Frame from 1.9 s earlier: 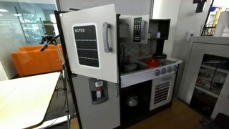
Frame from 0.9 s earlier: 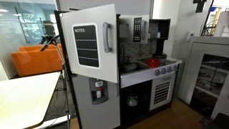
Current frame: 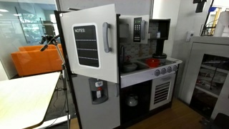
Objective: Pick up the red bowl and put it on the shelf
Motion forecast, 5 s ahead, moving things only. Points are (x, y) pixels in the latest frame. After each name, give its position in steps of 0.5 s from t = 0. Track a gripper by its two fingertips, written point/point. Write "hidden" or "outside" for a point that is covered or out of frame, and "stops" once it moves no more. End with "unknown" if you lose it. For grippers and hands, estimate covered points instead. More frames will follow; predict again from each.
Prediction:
gripper: (199, 12)/(198, 3) (197, 13)/(195, 4) (181, 31)/(174, 25) (179, 41)/(170, 36) (178, 51)/(167, 45) (173, 54)/(162, 47) (173, 54)/(162, 47) (174, 58)/(163, 52) (165, 59)/(155, 54) (165, 63)/(155, 58) (164, 64)/(155, 60)

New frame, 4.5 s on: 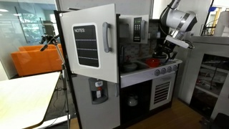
red bowl: (153, 63) (153, 63) (155, 60) (156, 58) (159, 54) (165, 43) (167, 35) (164, 31) (162, 32) stops
gripper: (165, 63)/(154, 58) (164, 64)/(155, 60) (161, 63)/(158, 62) (161, 62)/(160, 62) (166, 55)/(165, 54) (176, 42)/(175, 42) (175, 35)/(174, 35) (172, 29)/(171, 29) (169, 32)/(168, 32) (167, 32)/(166, 32) (167, 32)/(166, 32)

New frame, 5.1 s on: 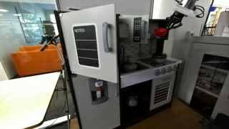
red bowl: (160, 32) (160, 32) (158, 32) (156, 32) (157, 34) (155, 34) (154, 34) stops
gripper: (167, 32)/(166, 32) (167, 32)/(166, 32) (164, 31)/(163, 31) (163, 32)/(162, 32) (164, 34)/(163, 33) (161, 33)/(160, 33) (159, 34)/(158, 33) (160, 35)/(157, 33) (166, 37)/(158, 32) (167, 35)/(161, 28) (166, 32)/(161, 23)

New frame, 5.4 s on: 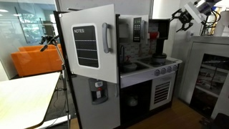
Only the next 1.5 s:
gripper: (176, 32)/(169, 23) (176, 30)/(164, 24) (179, 29)/(167, 26) (191, 33)/(181, 31)

